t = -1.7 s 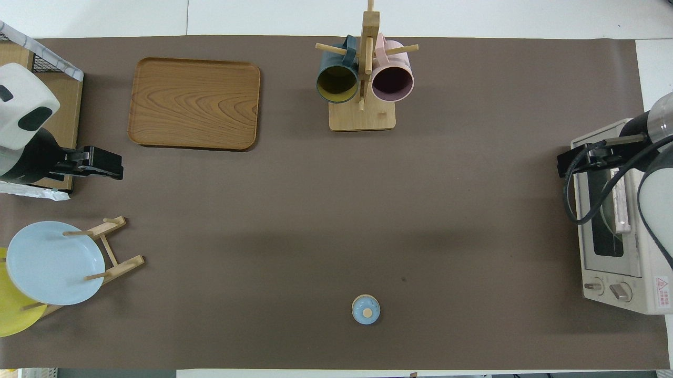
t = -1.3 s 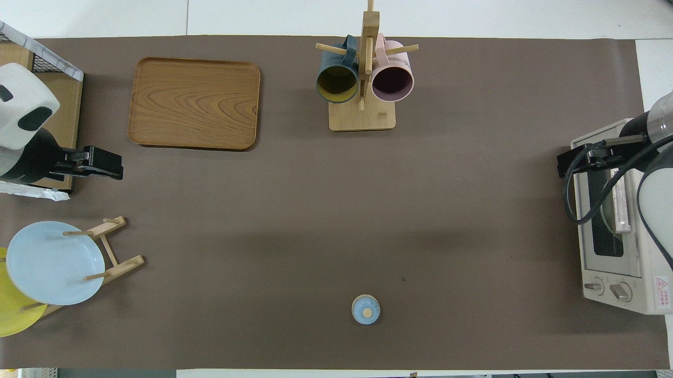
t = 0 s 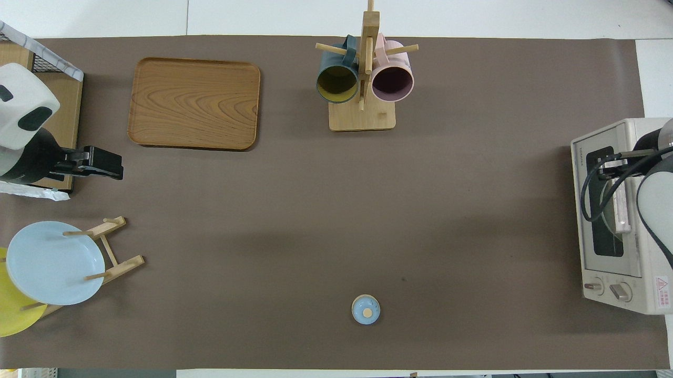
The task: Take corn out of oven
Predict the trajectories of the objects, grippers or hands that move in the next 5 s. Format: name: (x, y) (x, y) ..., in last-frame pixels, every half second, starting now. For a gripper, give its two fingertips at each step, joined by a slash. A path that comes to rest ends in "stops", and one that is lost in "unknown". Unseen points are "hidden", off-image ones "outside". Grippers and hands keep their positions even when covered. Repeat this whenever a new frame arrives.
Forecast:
toaster oven door: (607, 198) (607, 198) (607, 198) (602, 199) (583, 200) (565, 202) (552, 204) (546, 205) stops
robot's right gripper: (609, 179)/(608, 179) (620, 186)/(620, 186) (621, 189)/(620, 189) (612, 189)/(612, 189) (574, 189)/(573, 190) (536, 192)/(535, 192) (511, 193)/(511, 193) (508, 197)/(507, 197) (512, 191)/(509, 191) (546, 197)/(532, 195) (560, 208)/(545, 205)

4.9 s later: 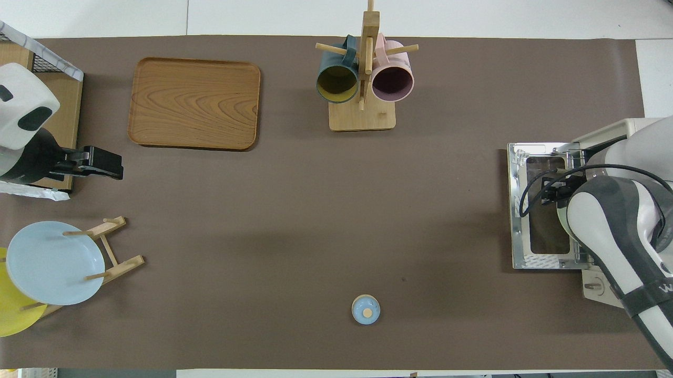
light green plate: (596, 205) (596, 205) (596, 206) (590, 207) (580, 206) hidden hidden (350, 199) (343, 203) stops
yellow corn cob: hidden hidden (591, 206) (592, 207) hidden hidden hidden (358, 202) (345, 203) (331, 201) (330, 201)
robot's left gripper: (116, 171)/(60, 173) (116, 171)/(60, 173) (116, 171)/(60, 173) (116, 171)/(60, 173) (115, 171)/(59, 173) (110, 170)/(54, 173) (110, 169)/(54, 173) (103, 165)/(47, 169) (104, 162)/(48, 165) (129, 163)/(75, 162) (246, 176)/(200, 168)
robot's right gripper: (559, 206)/(545, 204) (569, 212)/(554, 209) (564, 215)/(551, 212) (560, 216)/(557, 215) (525, 208)/(523, 208) (430, 204)/(429, 204) (348, 196)/(347, 196) (313, 207)/(312, 207) (301, 198)/(291, 197) (353, 190)/(347, 190) (437, 233)/(436, 233)

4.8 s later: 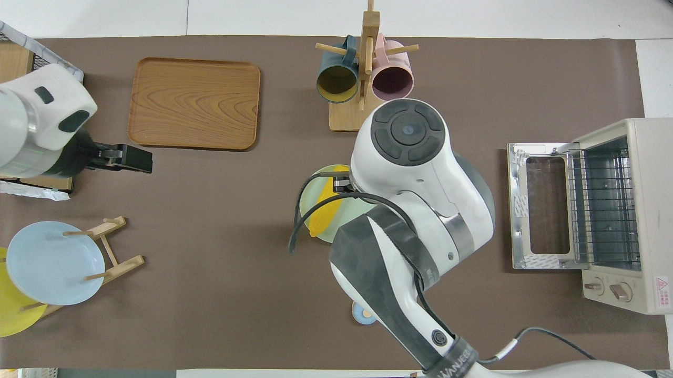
toaster oven door: (545, 206) (545, 206) (545, 206) (545, 206) (545, 206) (549, 205) (571, 201) (598, 199) (607, 198) stops
yellow corn cob: (330, 201) (330, 201) (330, 201) (330, 201) (330, 200) (325, 194) (254, 139) (197, 102) (190, 93) stops
robot's left gripper: (189, 171)/(140, 165) (298, 183)/(258, 172) (336, 191)/(301, 179) (347, 199)/(313, 186) (349, 207)/(316, 193) (337, 189)/(318, 183) (245, 127)/(223, 127) (197, 94)/(177, 96) (201, 90)/(182, 92) (202, 87)/(171, 87) (173, 77)/(133, 80)
robot's right gripper: (391, 221)/(391, 221) (476, 232)/(476, 232) (497, 232)/(497, 232) (501, 232)/(501, 232) (507, 233)/(507, 233) (514, 232)/(514, 232) (566, 219)/(566, 219) (617, 212)/(617, 212) (616, 192)/(616, 193) (593, 188)/(593, 188) (584, 189)/(571, 191)

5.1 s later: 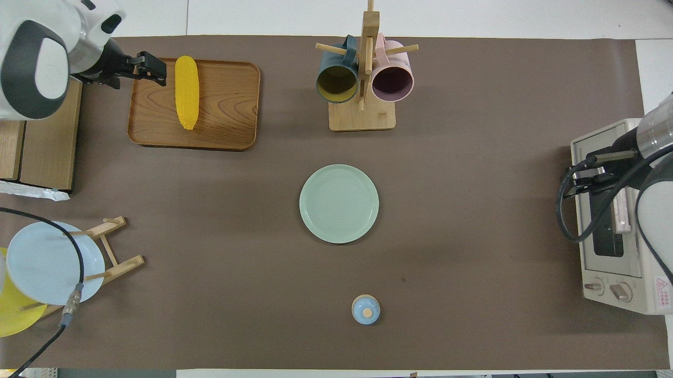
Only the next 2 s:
robot's left gripper: (160, 79)/(117, 82) (99, 118)/(42, 123) (81, 185)/(20, 192) (79, 173)/(19, 181) (88, 171)/(30, 179)
robot's right gripper: (589, 189)/(567, 192) (616, 184)/(559, 191) (620, 184)/(564, 190) stops

